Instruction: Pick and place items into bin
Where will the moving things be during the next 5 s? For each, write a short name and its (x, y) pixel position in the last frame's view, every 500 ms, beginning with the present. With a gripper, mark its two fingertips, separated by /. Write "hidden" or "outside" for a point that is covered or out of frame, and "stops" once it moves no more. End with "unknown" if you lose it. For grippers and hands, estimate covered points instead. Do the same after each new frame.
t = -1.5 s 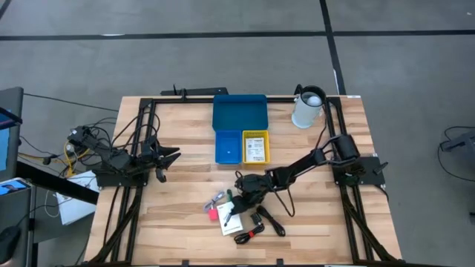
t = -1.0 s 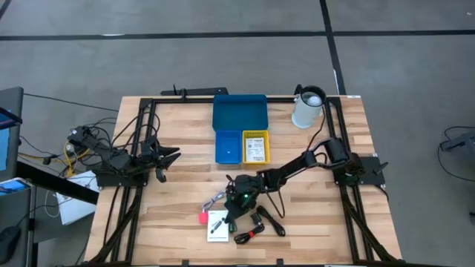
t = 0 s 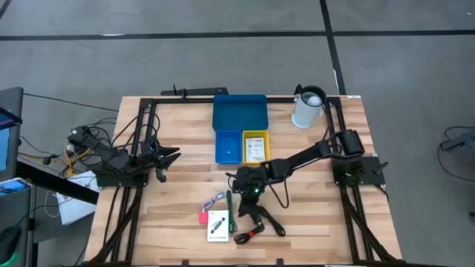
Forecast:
robot's left gripper: (180, 149)/(181, 153) (180, 149)/(181, 153) (180, 149)/(181, 153) (180, 149)/(181, 153) (180, 149)/(181, 153) (176, 143)/(177, 146) (191, 170)/(190, 175) (201, 203)/(199, 208) (209, 223)/(207, 228) (204, 227)/(203, 232) (208, 235)/(208, 240)
robot's right gripper: (240, 217)/(239, 213) (246, 185)/(248, 179) (253, 157)/(258, 153) (232, 176)/(236, 170) (234, 195)/(236, 189) (239, 199)/(241, 193) (237, 193)/(240, 187) (240, 193)/(243, 187) (244, 195)/(246, 189) (245, 197)/(247, 191) (245, 199)/(247, 193)

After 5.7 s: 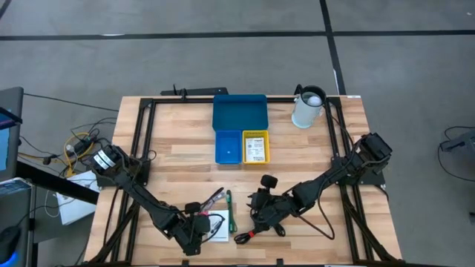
white booklet: (218, 226) (220, 225) (221, 224) stops
green pen-shaped tool: (231, 211) (232, 211) (233, 210) (235, 209) (236, 208) (238, 208) stops
robot's left gripper: (205, 229)/(205, 234) (206, 227)/(206, 232) (209, 224)/(210, 229) (213, 222)/(213, 227) (215, 220)/(215, 225) (215, 220)/(215, 225) (216, 218)/(216, 223) stops
robot's right gripper: (247, 204)/(248, 198) (250, 216)/(248, 210) (249, 215)/(247, 209) (250, 218)/(248, 212) (248, 221)/(245, 216) (243, 219)/(239, 214) (240, 216)/(236, 212) (236, 216)/(232, 212) (238, 213)/(234, 209) (234, 216)/(230, 212) (231, 216)/(228, 212)

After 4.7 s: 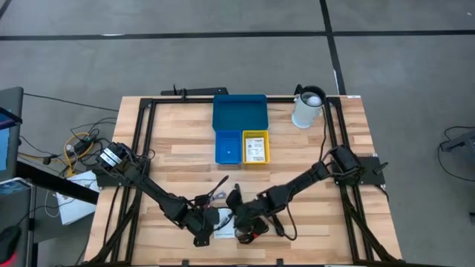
white booklet: (224, 222) (224, 222) (223, 222) (225, 219) (230, 215) (231, 213) (231, 213) (231, 212) (230, 213) (227, 215) (225, 218)
robot's right gripper: (232, 217)/(228, 213) (231, 216)/(228, 213) (230, 213)/(230, 212) (229, 207)/(229, 207) (232, 209)/(232, 209) (244, 204)/(244, 203) (246, 207)/(242, 203) (243, 209)/(239, 206) (241, 208)/(237, 205) (236, 213)/(232, 210) (235, 218)/(230, 215)

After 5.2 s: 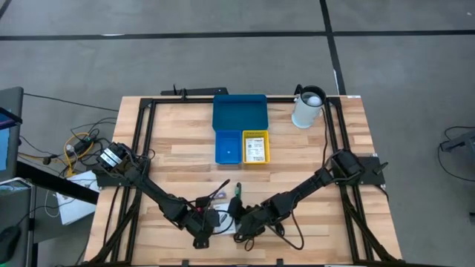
white booklet: (224, 219) (224, 220) (227, 215) (230, 214) stops
robot's right gripper: (233, 218)/(229, 215) (231, 215)/(231, 215) (235, 212)/(235, 212) (239, 207)/(239, 207) (246, 204)/(246, 204) (250, 207)/(247, 205) (247, 208)/(242, 204) stops

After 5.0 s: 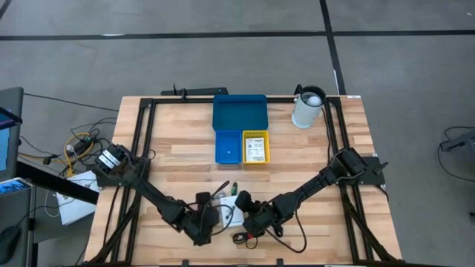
white booklet: (232, 211) (232, 211) (232, 211) (233, 211) (234, 211) (234, 211) (235, 211) (235, 210) (236, 209) (237, 209) (241, 200)
robot's left gripper: (218, 212)/(218, 222) (219, 207)/(219, 216) (220, 207)/(220, 215) (220, 209)/(219, 217) (224, 210)/(223, 218) (227, 207)/(226, 215) (227, 210)/(227, 212) stops

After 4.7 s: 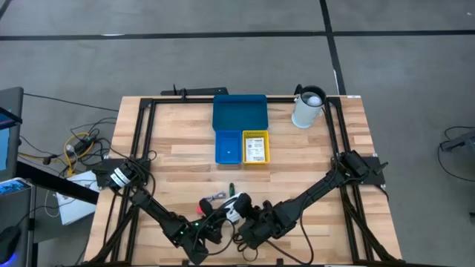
white booklet: (238, 208) (244, 195) (251, 166) (260, 153) (258, 149) stops
robot's right gripper: (239, 208)/(238, 207) (245, 198)/(244, 197) (254, 170)/(253, 169) (263, 151)/(263, 150) (260, 146)/(260, 144) (259, 141)/(259, 140) (258, 141)/(257, 140) (255, 142)/(255, 140) (257, 147)/(256, 139) (256, 155)/(254, 144) (257, 163)/(255, 151)

